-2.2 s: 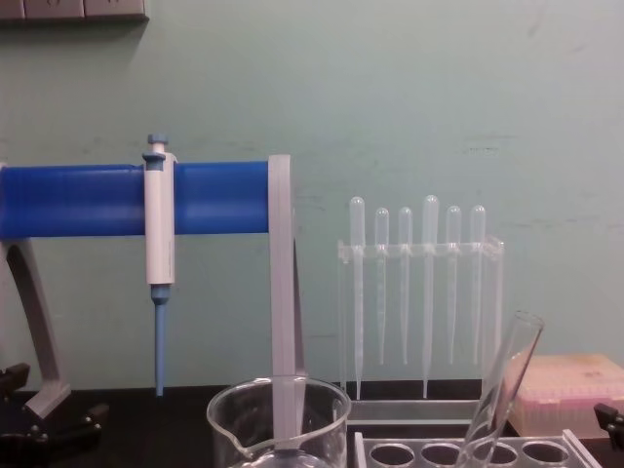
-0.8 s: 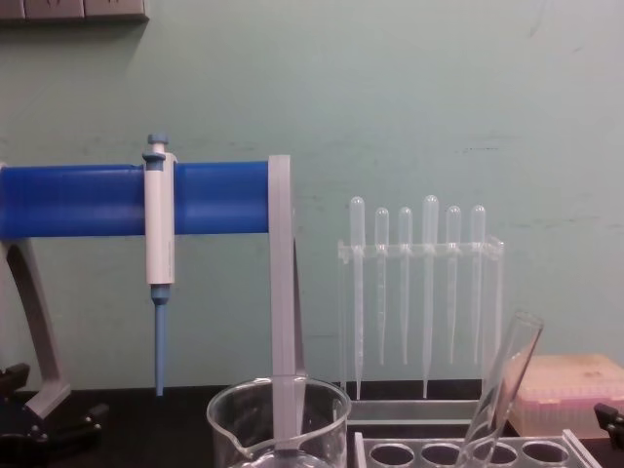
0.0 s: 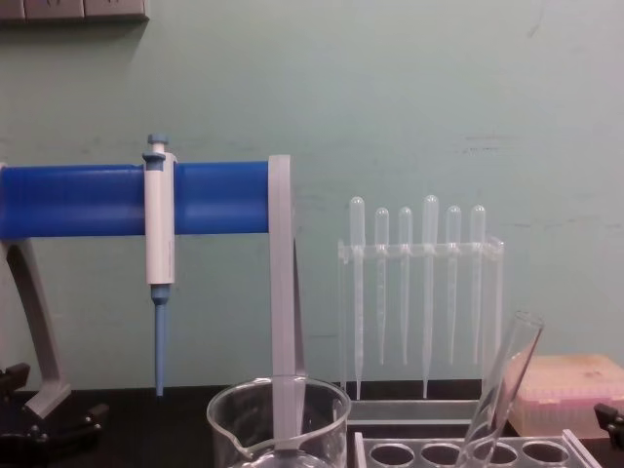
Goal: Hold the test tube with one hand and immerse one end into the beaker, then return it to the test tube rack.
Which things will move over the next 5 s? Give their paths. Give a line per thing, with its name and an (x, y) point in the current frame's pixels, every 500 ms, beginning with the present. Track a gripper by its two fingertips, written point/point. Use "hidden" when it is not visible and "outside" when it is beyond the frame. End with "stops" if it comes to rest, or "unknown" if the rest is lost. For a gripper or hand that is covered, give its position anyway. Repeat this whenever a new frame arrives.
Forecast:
glass test tube: (482, 437) (482, 437) (482, 437) (482, 437) (482, 437) (482, 437) (482, 437) (482, 437) (481, 437) (476, 420) (468, 377)
robot's right gripper: (604, 415)/outside (604, 415)/outside (604, 415)/outside (604, 415)/outside (615, 414)/outside (573, 449)/outside (461, 409)/(534, 367) (458, 388)/(526, 359) (456, 370)/(493, 355) (476, 341)/(493, 334) (455, 290)/(470, 285)

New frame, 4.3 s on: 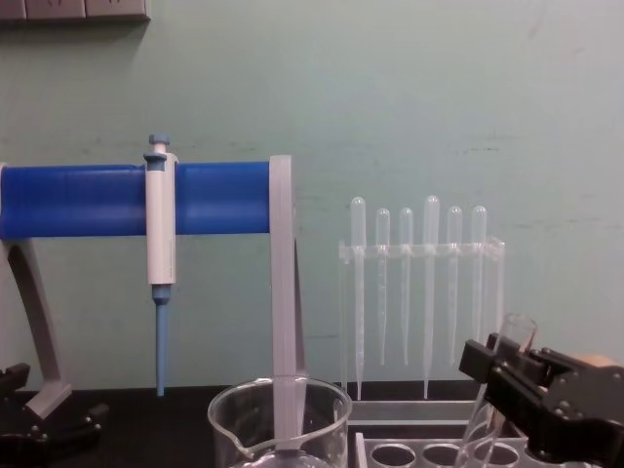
glass test tube: (480, 438) (471, 394) (463, 351) (458, 321) (459, 321) (460, 322) (460, 322) (460, 322) (448, 297) (338, 244) (301, 301)
robot's right gripper: (468, 357)/(488, 350) (470, 309)/(486, 303) (436, 261)/(449, 256) (431, 230)/(444, 225) (431, 231)/(444, 225) (432, 231)/(445, 226) (432, 231)/(445, 226) (432, 231)/(445, 226) (423, 208)/(436, 203) (305, 140)/(320, 137) (242, 218)/(257, 212)

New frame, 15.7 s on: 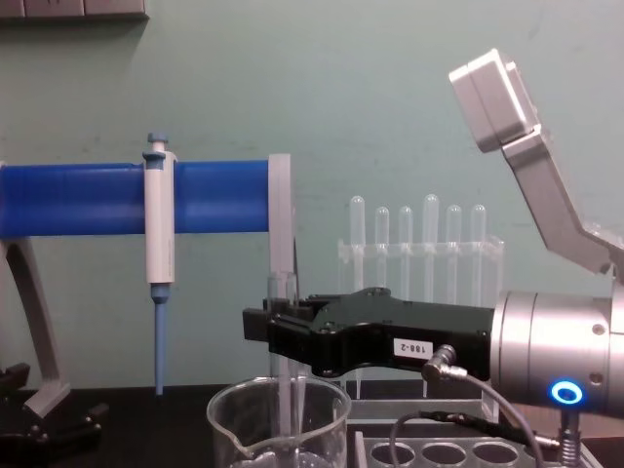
glass test tube: (284, 409) (287, 302) (334, 290) (392, 302) (450, 314) (460, 347) (458, 385) (449, 411) (441, 430) stops
robot's right gripper: (254, 323)/(269, 314) (253, 222)/(268, 216) (322, 86)/(337, 83) (407, 146)/(421, 142) (434, 218)/(448, 213) (437, 257)/(450, 250) (430, 300)/(443, 293) (424, 332)/(437, 323) (407, 368)/(434, 345) (545, 421)/(598, 367) outside

